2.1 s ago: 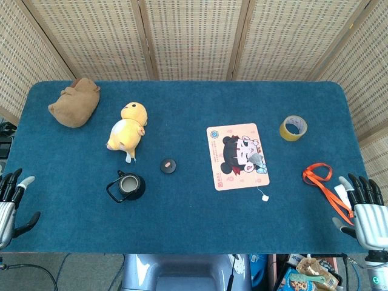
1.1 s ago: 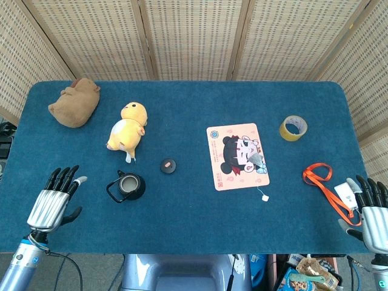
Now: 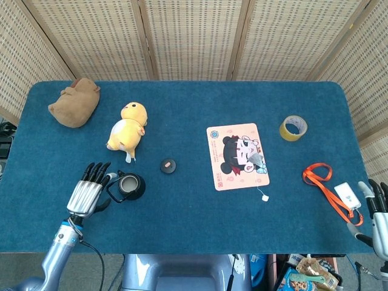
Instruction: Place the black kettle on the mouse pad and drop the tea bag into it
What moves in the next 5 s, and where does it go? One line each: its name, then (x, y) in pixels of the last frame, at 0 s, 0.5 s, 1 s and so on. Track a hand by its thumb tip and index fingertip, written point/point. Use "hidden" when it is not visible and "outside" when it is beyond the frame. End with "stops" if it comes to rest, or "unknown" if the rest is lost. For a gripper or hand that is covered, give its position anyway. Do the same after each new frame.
black kettle: (129, 186) (129, 186) (130, 186) (132, 187) (133, 189) (138, 195) (159, 192) (187, 190) (199, 185) (215, 179) (218, 179)
left robot hand: (110, 199)/(116, 175) (117, 197)/(123, 174) (124, 196)/(130, 175) (125, 190)/(127, 180) (125, 189)/(126, 180) (135, 189)/(138, 178) (158, 184)/(164, 176) (187, 181)/(193, 175) (204, 176)/(210, 170) (220, 173)/(224, 167) (227, 176)/(237, 165)
right robot hand: (348, 224)/(359, 182) (350, 225)/(362, 183) (352, 226)/(364, 184) (352, 226)/(365, 185) (351, 225)/(363, 184) (347, 225)/(359, 184) (343, 225)/(353, 184) (342, 227)/(352, 185) (345, 228)/(354, 187) (349, 231)/(359, 190) (352, 232)/(364, 191)

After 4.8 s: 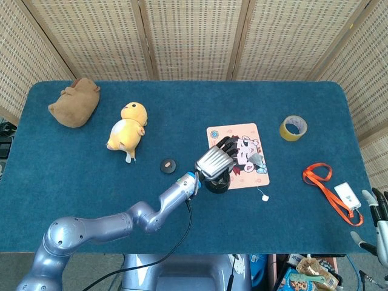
left robot hand: (226, 175)/(231, 168) (229, 178)/(246, 159) (217, 176)/(238, 152) (161, 164)/(176, 133) (99, 178)/(105, 143) (79, 191)/(81, 155) (71, 191)/(71, 154) (73, 186)/(74, 149) (75, 186)/(76, 149) (77, 187)/(79, 150) (79, 187)/(82, 151)
right robot hand: (352, 232)/(363, 191) (353, 233)/(366, 192) (351, 230)/(362, 188) (344, 223)/(353, 181) (332, 218)/(337, 176) (310, 208)/(307, 169) (290, 199)/(284, 171) (275, 198)/(269, 181) (269, 199)/(266, 187) (270, 199)/(269, 192) (269, 201)/(267, 194)

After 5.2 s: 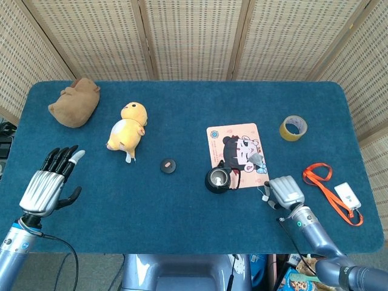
tea bag with string and tag: (256, 160) (256, 160) (256, 160) (256, 160) (256, 160) (256, 160) (256, 160) (256, 160) (256, 160) (255, 162) (251, 169)
left robot hand: (80, 187)/(84, 152) (79, 188)/(82, 152) (78, 189)/(81, 152) (77, 189)/(79, 153) (76, 189)/(79, 154) (76, 189)/(79, 154) (75, 190)/(78, 154) (74, 190)/(76, 154) (74, 191)/(76, 155) (72, 192)/(74, 157) (71, 193)/(74, 157)
right robot hand: (269, 201)/(267, 195) (267, 202)/(265, 196) (267, 202)/(265, 196) (266, 202)/(264, 196) (266, 201)/(264, 196) (266, 199)/(264, 196) (266, 197)/(264, 195) (266, 195)/(265, 192) (270, 189)/(269, 186) (268, 176)/(267, 172) (263, 168)/(261, 164)

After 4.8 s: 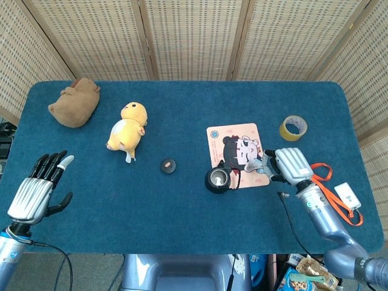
tea bag with string and tag: (253, 165) (249, 174) (242, 166) (227, 163) (214, 177) (216, 176) (217, 177) stops
left robot hand: (71, 193)/(73, 157) (72, 194)/(74, 158) (76, 196)/(79, 160) (79, 200)/(83, 166) (77, 201)/(82, 166) (76, 201)/(80, 167) (77, 201)/(81, 167) (76, 200)/(80, 166) (73, 198)/(76, 164) stops
right robot hand: (265, 169)/(264, 165) (259, 166)/(258, 162) (246, 161)/(244, 157) (232, 159)/(230, 156) (221, 161)/(220, 158) (222, 164)/(220, 161) (226, 172)/(224, 170) (227, 189)/(225, 187) (225, 199)/(222, 195) (230, 198)/(221, 185) (232, 193)/(223, 179)

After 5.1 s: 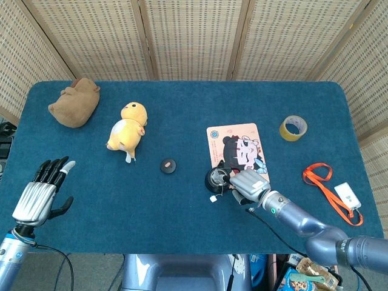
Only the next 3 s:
left robot hand: (72, 197)/(75, 162) (71, 198)/(74, 162) (70, 198)/(73, 163) (70, 197)/(72, 162) (62, 195)/(61, 159) (53, 199)/(49, 163) (51, 206)/(48, 170)
right robot hand: (233, 192)/(223, 178) (233, 193)/(224, 179) (232, 193)/(222, 179) (233, 190)/(223, 176) (245, 175)/(230, 153) (278, 174)/(271, 144) (302, 182)/(300, 151)

